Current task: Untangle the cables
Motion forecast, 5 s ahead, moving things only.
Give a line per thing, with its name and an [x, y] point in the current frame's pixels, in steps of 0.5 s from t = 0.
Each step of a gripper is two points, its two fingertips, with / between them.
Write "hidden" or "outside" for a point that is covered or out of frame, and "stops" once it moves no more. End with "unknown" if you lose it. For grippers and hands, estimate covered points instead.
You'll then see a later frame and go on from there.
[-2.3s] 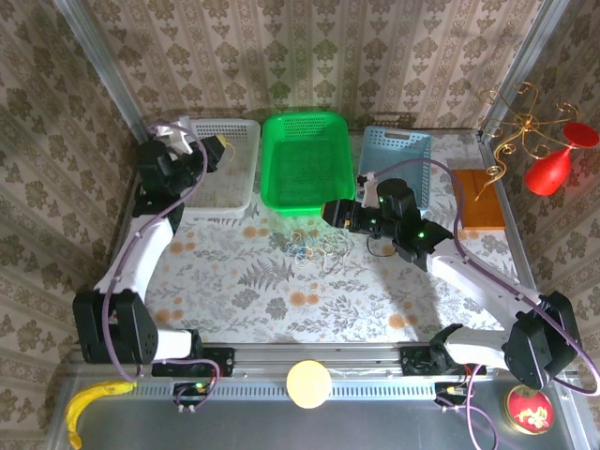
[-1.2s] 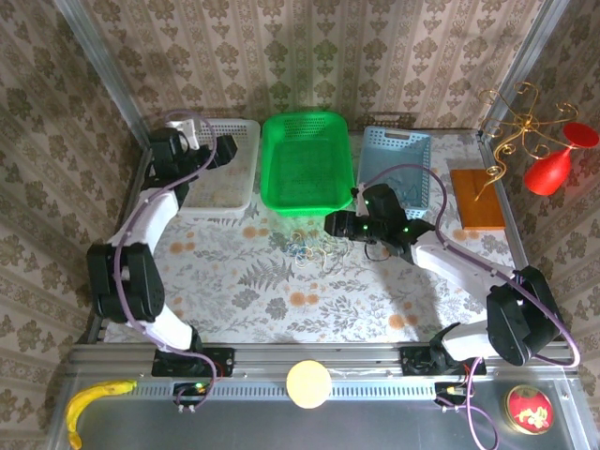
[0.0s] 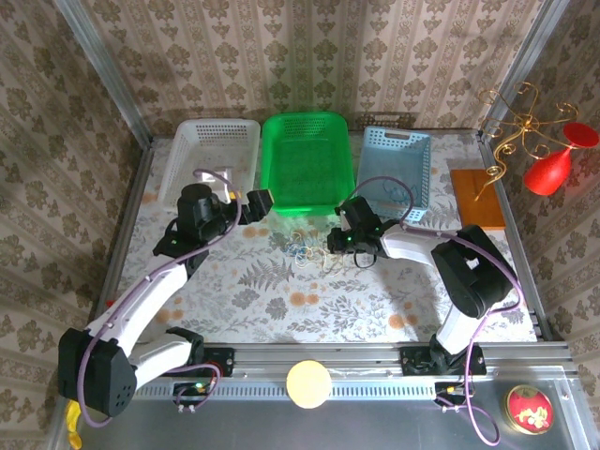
yellow cable: [317, 253] [313, 245] [310, 238] [308, 236] [305, 228] [300, 200] [297, 178] [298, 184] [300, 190] [300, 194] [298, 196]
robot's left gripper: [241, 193]/[268, 192] [242, 198]/[265, 196] [267, 214]/[292, 223] [285, 226]/[307, 240] [299, 231]/[315, 240] [298, 240]/[306, 244] [294, 237]/[307, 244] [274, 218]/[295, 229] [264, 206]/[286, 217] [273, 202]/[291, 213] [272, 199]/[289, 208]
robot's right gripper: [330, 244]/[331, 244] [326, 226]/[326, 226] [320, 216]/[320, 216] [316, 219]/[317, 219] [311, 214]/[312, 214] [313, 177]/[314, 177] [323, 167]/[323, 168] [332, 183]/[332, 183] [331, 184]/[332, 184] [321, 189]/[321, 189] [316, 191]/[317, 191]

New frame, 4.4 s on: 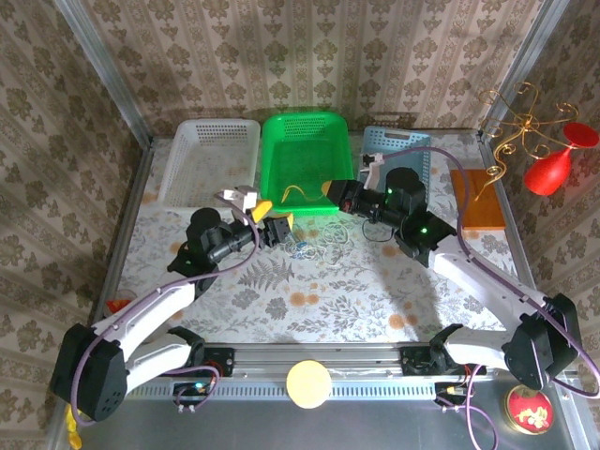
yellow cable: [301, 194] [298, 195] [296, 197] [289, 194] [261, 173] [217, 158] [224, 174] [231, 174] stops
robot's left gripper: [272, 203]/[291, 214] [271, 200]/[288, 209] [277, 199]/[285, 204] [275, 201]/[275, 201] [250, 175]/[250, 175] [212, 148]/[212, 148] [200, 164]/[219, 158] [198, 156]/[228, 152] [232, 205]/[260, 204] [242, 219]/[269, 218] [243, 220]/[270, 218]
robot's right gripper: [323, 187]/[324, 187] [318, 190]/[318, 191] [314, 193]/[315, 193] [321, 188]/[321, 188] [321, 192]/[332, 197] [328, 207]/[342, 211] [333, 219]/[348, 223] [333, 224]/[350, 225] [321, 240]/[338, 239] [319, 246]/[335, 241] [319, 252]/[333, 246]

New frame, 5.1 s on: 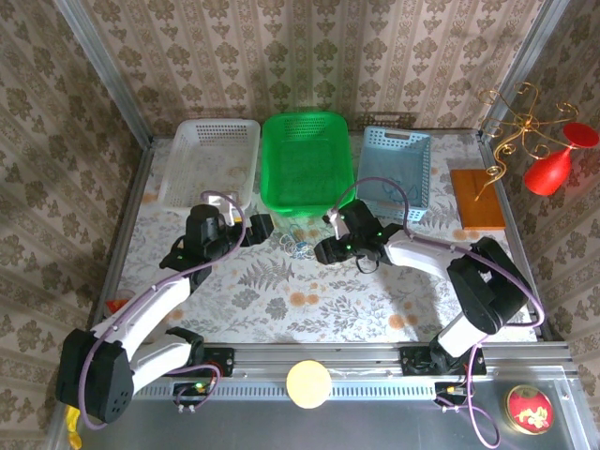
white cable: [334, 243] [332, 245] [324, 253] [319, 259] [317, 258] [315, 254] [308, 261] [306, 262] [301, 260] [304, 257] [308, 260]
robot's left gripper: [243, 220]/[270, 218] [245, 219]/[271, 218] [254, 222]/[281, 226] [273, 228]/[299, 236] [290, 242]/[290, 242] [277, 232]/[291, 236] [270, 220]/[288, 229] [282, 225]/[299, 234] [289, 225]/[304, 233] [300, 228]/[301, 229] [294, 241]/[295, 242]
robot's right gripper: [318, 253]/[331, 247] [319, 250]/[321, 249] [314, 244]/[314, 243] [312, 247]/[313, 247] [312, 237]/[312, 237] [315, 225]/[315, 224] [309, 231]/[309, 230] [303, 233]/[304, 233] [302, 233]/[303, 233] [297, 231]/[297, 230] [323, 187]/[324, 186]

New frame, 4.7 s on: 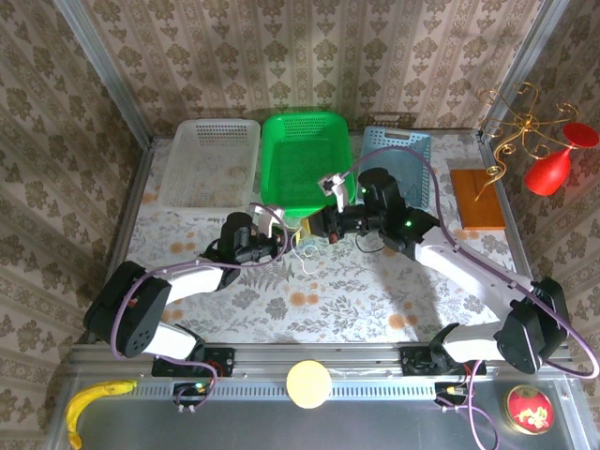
blue cable: [304, 251] [303, 251] [302, 250] [301, 249] [301, 249] [305, 247] [318, 262] [318, 261] [316, 257] [313, 251] [310, 245]
white cable: [301, 247] [300, 247] [300, 247] [299, 247] [299, 247] [303, 241] [314, 253] [313, 251] [312, 247] [309, 242] [307, 237]
white cable: [306, 257] [310, 262] [314, 268] [317, 272] [317, 268] [321, 264] [321, 262] [319, 259] [318, 254] [316, 248] [314, 243]
robot's left gripper: [298, 233]/[299, 233] [293, 242]/[295, 242] [292, 238]/[294, 238] [292, 233]/[293, 234] [292, 231]/[294, 232] [286, 229]/[295, 232] [285, 230]/[298, 235] [287, 231]/[301, 238] [288, 235]/[301, 242] [294, 239]/[307, 247] [297, 240]/[309, 249]
robot's right gripper: [303, 223]/[303, 222] [326, 182]/[326, 181] [307, 246]/[316, 242] [292, 263]/[306, 254] [289, 254]/[301, 247] [303, 234]/[304, 234] [304, 233]/[304, 232] [299, 227]/[300, 227] [299, 220]/[300, 220] [297, 218]/[298, 217] [296, 215]/[297, 215]

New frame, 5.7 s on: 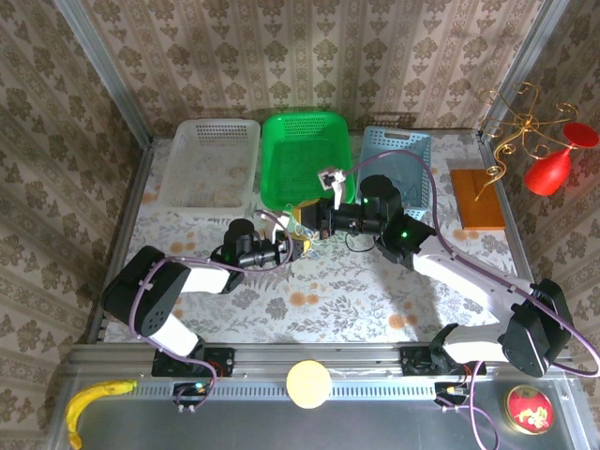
blue cable: [306, 243] [295, 233] [285, 222] [280, 219] [279, 221] [279, 222] [279, 222] [280, 221] [281, 231] [290, 242] [296, 242]
white cable: [303, 232] [298, 227] [293, 223] [291, 224] [291, 228] [291, 231] [290, 231] [290, 231] [295, 236] [300, 240] [301, 240]
white cable: [311, 239] [318, 248] [325, 256] [327, 262] [326, 265] stops
robot's left gripper: [305, 239]/[309, 242] [294, 235]/[294, 235] [278, 221]/[278, 221] [276, 215]/[276, 215] [274, 212]/[274, 212] [275, 218]/[275, 217] [278, 220]/[278, 220] [278, 218]/[279, 218] [276, 219]/[282, 214] [252, 213]/[268, 210] [273, 231]/[291, 241]
robot's right gripper: [294, 211]/[295, 210] [340, 196]/[340, 196] [348, 252]/[349, 252] [317, 263]/[330, 262] [313, 243]/[326, 238] [292, 238]/[304, 226] [282, 243]/[294, 230] [279, 236]/[288, 227] [286, 225]/[286, 225] [297, 213]/[297, 213] [297, 209]/[298, 208]

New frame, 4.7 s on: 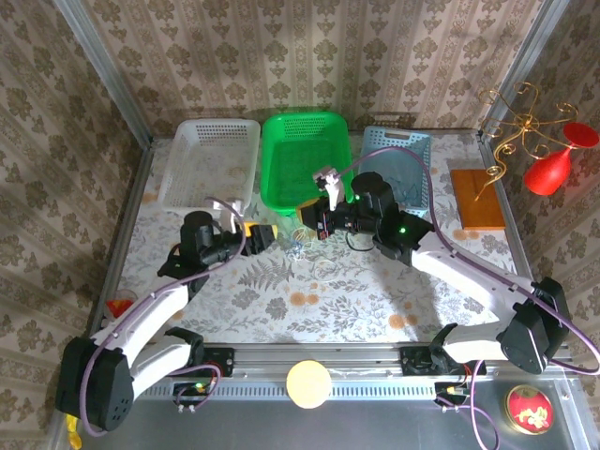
blue cable: [295, 245] [296, 240] [299, 221] [310, 193] [320, 164] [329, 150] [337, 146] [346, 142] [337, 144] [323, 138] [373, 113]
white cable: [301, 240] [301, 240] [303, 239] [302, 244] [302, 248] [307, 248] [315, 244] [324, 241] [326, 241] [326, 247] [322, 262]
white cable: [324, 268] [324, 268] [324, 268] [324, 268] [324, 268] [329, 266] [336, 262] [344, 258] [347, 256] stops
robot's left gripper: [258, 225]/[275, 227] [278, 231]/[295, 241] [299, 227]/[305, 231] [293, 243]/[299, 247] [292, 245]/[296, 247] [289, 245]/[295, 248] [290, 248]/[290, 249] [293, 240]/[304, 247] [317, 222]/[329, 236] [327, 228]/[337, 242] [318, 246]/[322, 250]
robot's right gripper: [297, 211]/[297, 210] [296, 211]/[297, 211] [293, 189]/[293, 189] [331, 126]/[332, 126] [356, 90]/[356, 90] [369, 71]/[369, 70] [381, 56]/[381, 56] [374, 63]/[374, 62] [354, 75]/[354, 75] [334, 81]/[335, 81] [381, 19]/[381, 19]

